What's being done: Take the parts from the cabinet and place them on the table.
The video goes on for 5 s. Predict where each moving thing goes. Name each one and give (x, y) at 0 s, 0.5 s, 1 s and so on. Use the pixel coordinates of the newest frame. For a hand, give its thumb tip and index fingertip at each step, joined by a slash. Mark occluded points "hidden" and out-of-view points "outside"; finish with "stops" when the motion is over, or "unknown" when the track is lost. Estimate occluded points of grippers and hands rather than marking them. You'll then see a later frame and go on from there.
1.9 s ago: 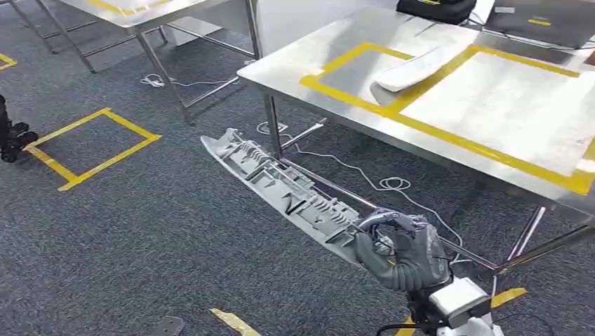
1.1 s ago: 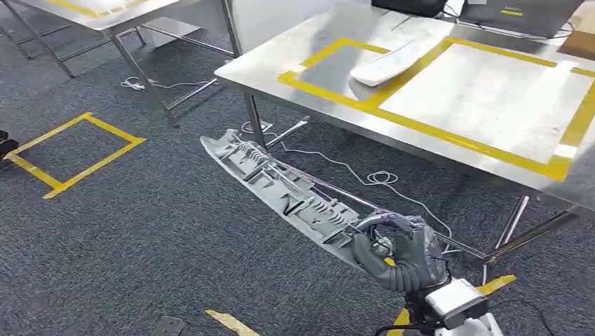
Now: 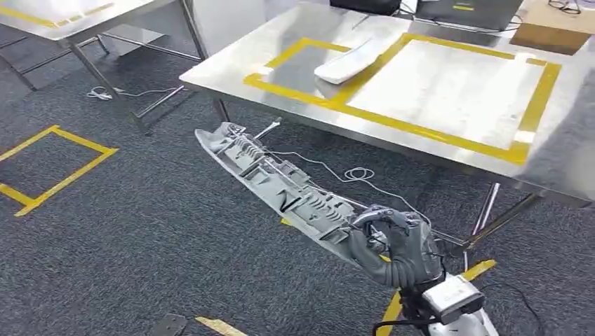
gray plastic hubcap: (302, 197) (303, 198) (303, 200) (304, 200) (308, 200) (313, 199) (313, 199) (313, 200) (319, 200) (328, 199) (334, 198)
right robot hand: (356, 234)/(353, 224) (357, 235)/(354, 225) (357, 236)/(354, 226) (359, 235)/(355, 225) (363, 234)/(360, 224) (367, 233)/(365, 223) (368, 233)/(365, 222) (368, 234)/(365, 223) (367, 232)/(365, 222) (373, 227)/(371, 218) (379, 223)/(377, 215)

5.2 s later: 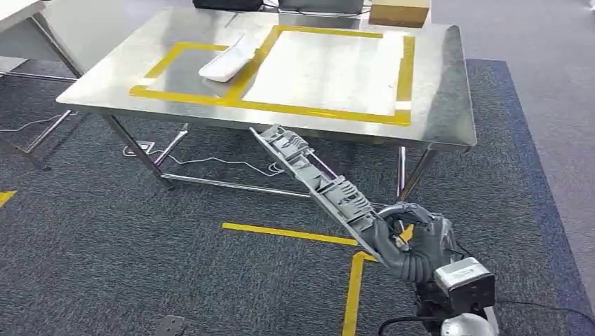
gray plastic hubcap: (335, 198) (340, 197) (345, 197) (348, 196) (350, 194) (351, 193) (352, 193) (354, 192) (364, 184) (374, 177) (389, 174)
right robot hand: (379, 223)/(377, 214) (380, 221)/(379, 212) (382, 220)/(381, 211) (383, 218)/(383, 209) (386, 217)/(386, 207) (388, 215)/(388, 206) (388, 215)/(388, 206) (389, 214)/(389, 205) (398, 208)/(398, 199) (406, 203)/(407, 193) (416, 199)/(418, 188)

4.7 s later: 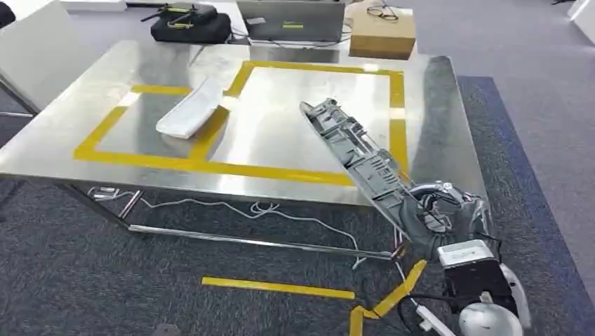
gray plastic hubcap: (377, 174) (396, 174) (415, 174) (453, 177) (497, 187) (504, 178) (491, 154) (473, 132) (426, 135) (389, 139) (369, 149)
right robot hand: (409, 200)/(410, 190) (421, 197)/(423, 187) (434, 194)/(436, 184) (453, 197)/(453, 187) (477, 194)/(480, 183) (484, 176)/(490, 164) (480, 153)/(487, 138) (467, 131)/(476, 115) (394, 136)/(403, 123) (349, 143)/(356, 133) (324, 150)/(328, 139)

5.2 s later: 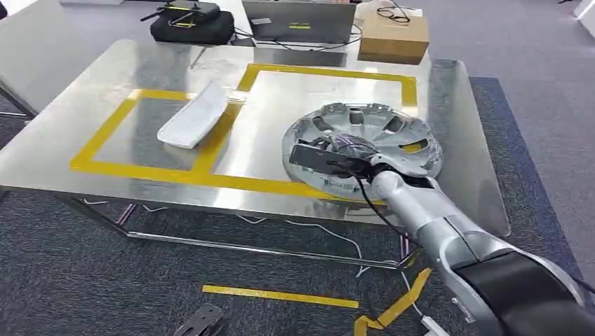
gray plastic hubcap: (363, 153) (363, 153) (363, 153) (363, 153) (363, 153) (366, 155) (364, 154) (360, 153) (353, 150) (350, 145) (359, 143)
right robot hand: (315, 153)/(318, 141) (311, 157)/(313, 136) (307, 158)/(307, 123) (318, 170)/(319, 112) (343, 233)/(351, 156) (357, 275)/(362, 191) (361, 282)/(366, 199) stops

